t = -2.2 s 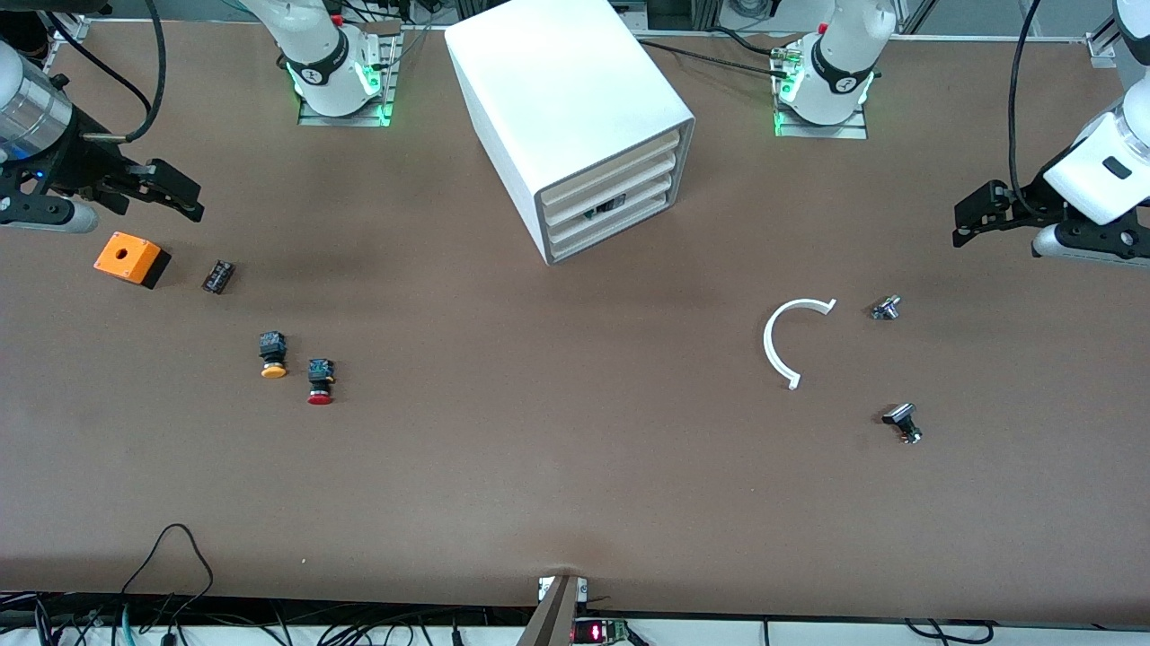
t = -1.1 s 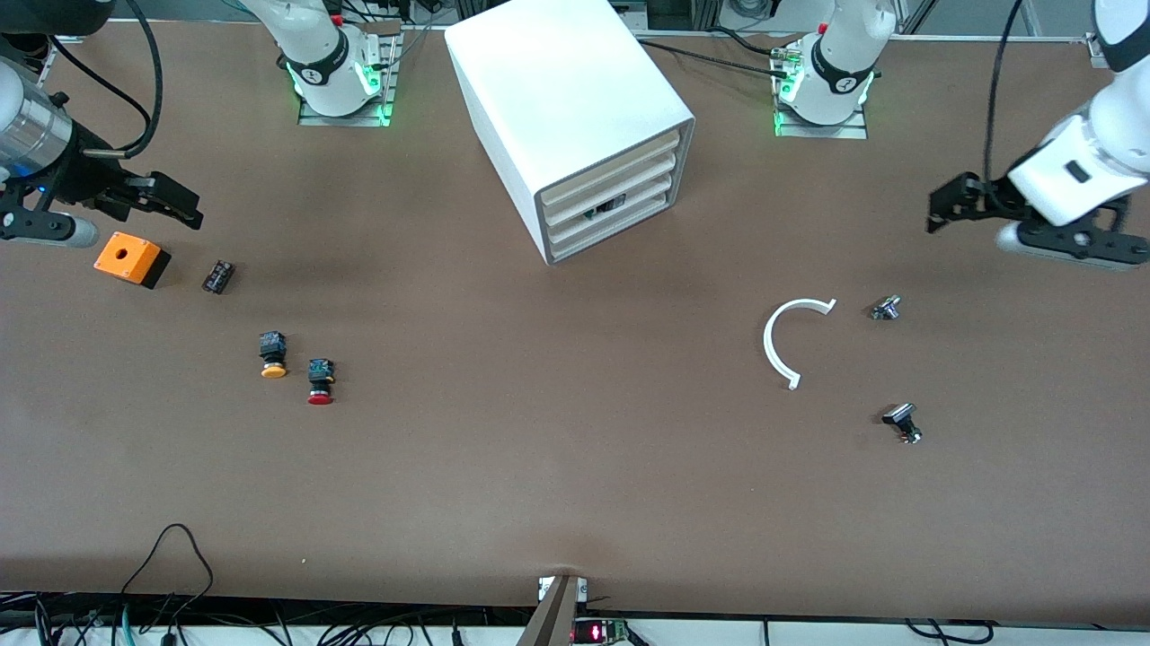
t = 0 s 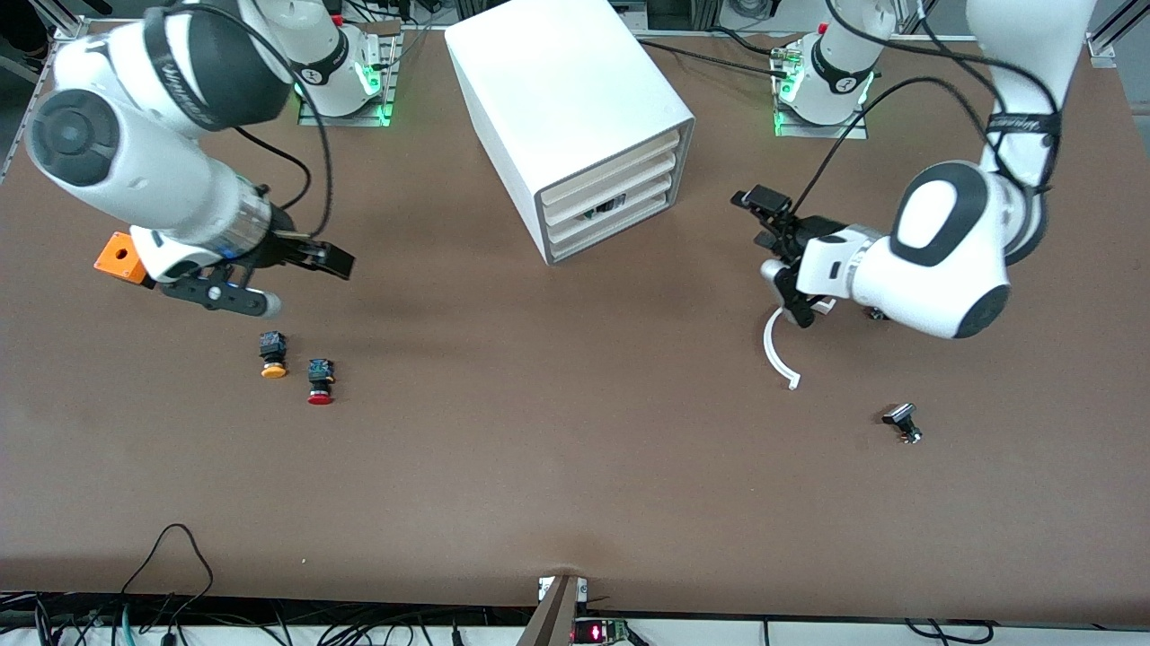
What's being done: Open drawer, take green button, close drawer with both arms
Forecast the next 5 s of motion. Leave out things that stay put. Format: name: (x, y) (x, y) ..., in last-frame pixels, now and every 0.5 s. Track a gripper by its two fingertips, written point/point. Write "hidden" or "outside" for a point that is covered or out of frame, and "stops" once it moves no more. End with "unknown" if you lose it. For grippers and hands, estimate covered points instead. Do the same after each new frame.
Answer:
white drawer: (582, 163) (582, 163) (582, 163) (582, 163) (582, 163) (582, 163) (582, 163) (582, 163) (592, 181) (603, 202) (616, 226)
green push button: (606, 206) (606, 206) (606, 206) (606, 206) (606, 206) (606, 206) (606, 206) (606, 206) (615, 225) (626, 246) (638, 271)
robot's left gripper: (736, 196)/(757, 232) (675, 207)/(691, 246) (640, 196)/(656, 233) (649, 197)/(661, 233) (638, 192)/(646, 219) (630, 198)/(634, 219) (627, 202)/(629, 208) (628, 204)/(629, 209) (637, 223)/(639, 229) (650, 244)/(652, 250) (666, 275)/(667, 280)
robot's right gripper: (284, 259)/(343, 273) (362, 276)/(417, 293) (413, 278)/(465, 299) (457, 271)/(507, 297) (486, 265)/(533, 294) (523, 268)/(567, 301) (546, 289)/(587, 324) (566, 300)/(601, 340) (571, 298)/(603, 340) (592, 284)/(623, 326) (611, 269)/(641, 309)

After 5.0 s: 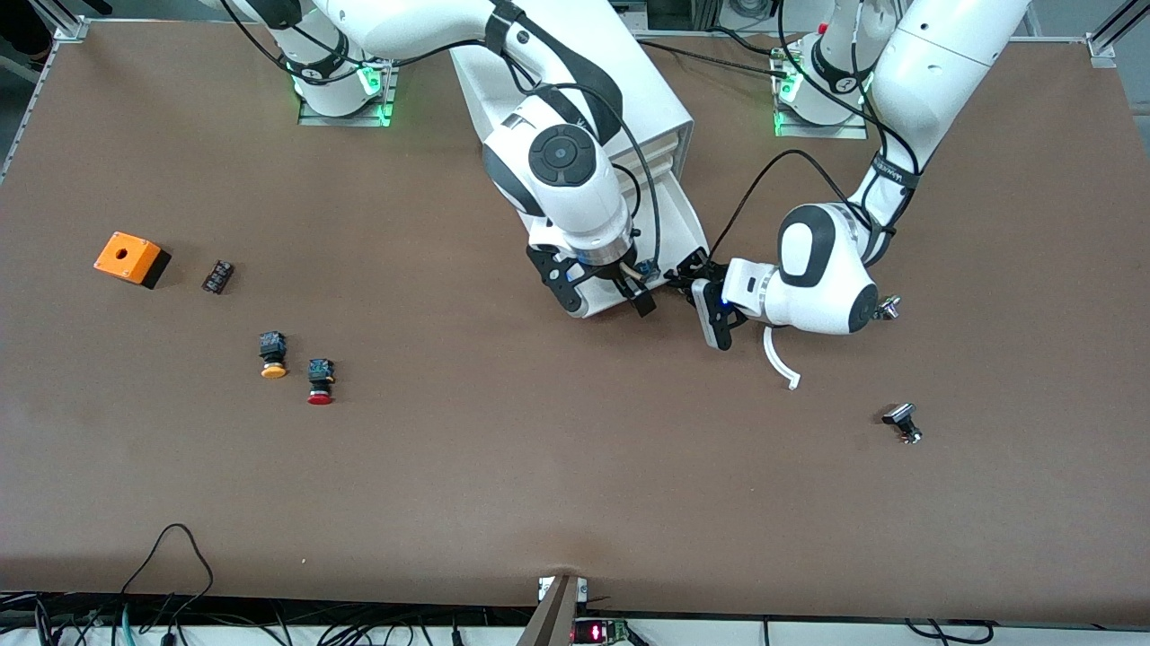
green push button: (638, 271) (635, 280) (634, 282) (634, 283) (623, 288) (591, 300) (535, 317) (446, 345) (380, 371) (357, 379) (360, 368)
robot's left gripper: (666, 274)/(667, 280) (672, 279)/(678, 297) (705, 263)/(720, 302) (742, 255)/(771, 287) (773, 243)/(822, 256) (833, 260)/(897, 260) (813, 314)/(871, 304) (734, 330)/(781, 313) (673, 303)/(716, 286) (669, 304)/(709, 286) (662, 300)/(701, 283)
robot's right gripper: (611, 269)/(641, 309) (623, 266)/(652, 304) (634, 265)/(661, 301) (645, 268)/(661, 288) (644, 273)/(655, 286) (619, 284)/(630, 298) (543, 294)/(560, 305) (440, 318)/(460, 323) (369, 354)/(388, 355) (341, 370)/(359, 370) (346, 361)/(363, 361)

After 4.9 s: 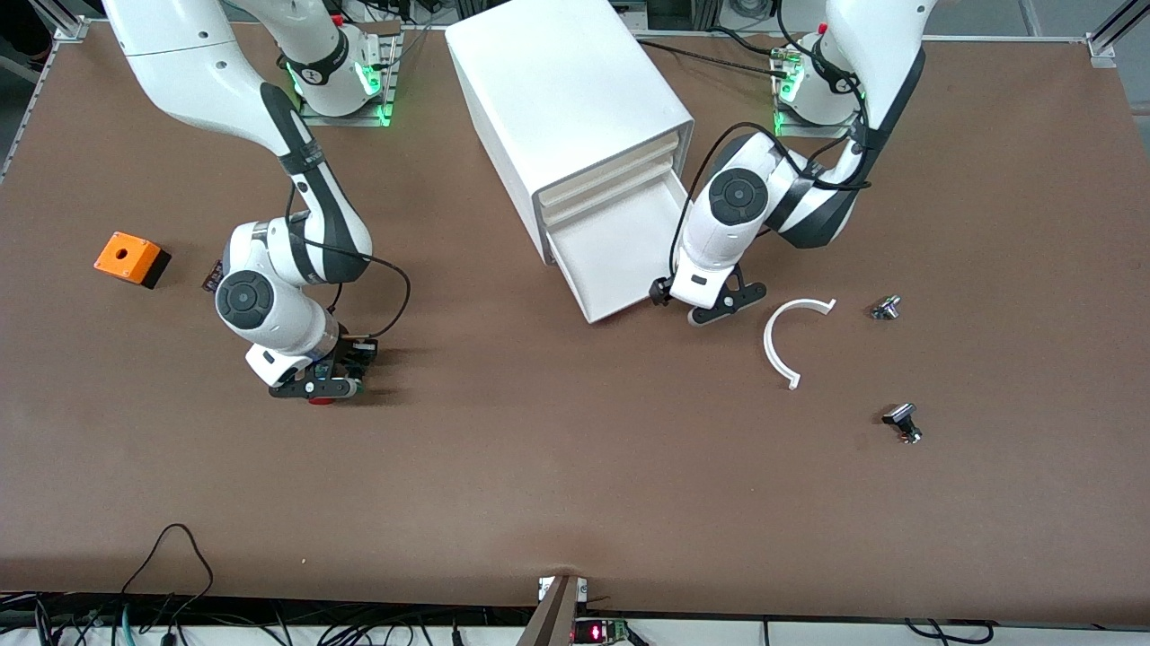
white drawer: (620, 233) (614, 221) (607, 208) (597, 188) (586, 171) stops
robot's left gripper: (663, 299)/(703, 282) (654, 295)/(693, 278) (638, 275)/(678, 260) (624, 258)/(665, 244) (613, 237)/(653, 221) (607, 227)/(647, 210) (608, 222)/(647, 204) (648, 234)/(695, 216) (774, 228)/(836, 218) (868, 220)/(936, 227) (950, 205)/(1021, 210)
robot's right gripper: (346, 361)/(363, 361) (328, 365)/(369, 364) (272, 366)/(326, 365) (201, 331)/(263, 328) (146, 259)/(215, 257) (95, 209)/(169, 211) (72, 193)/(147, 196) (71, 190)/(146, 194) (68, 189)/(142, 197) stops

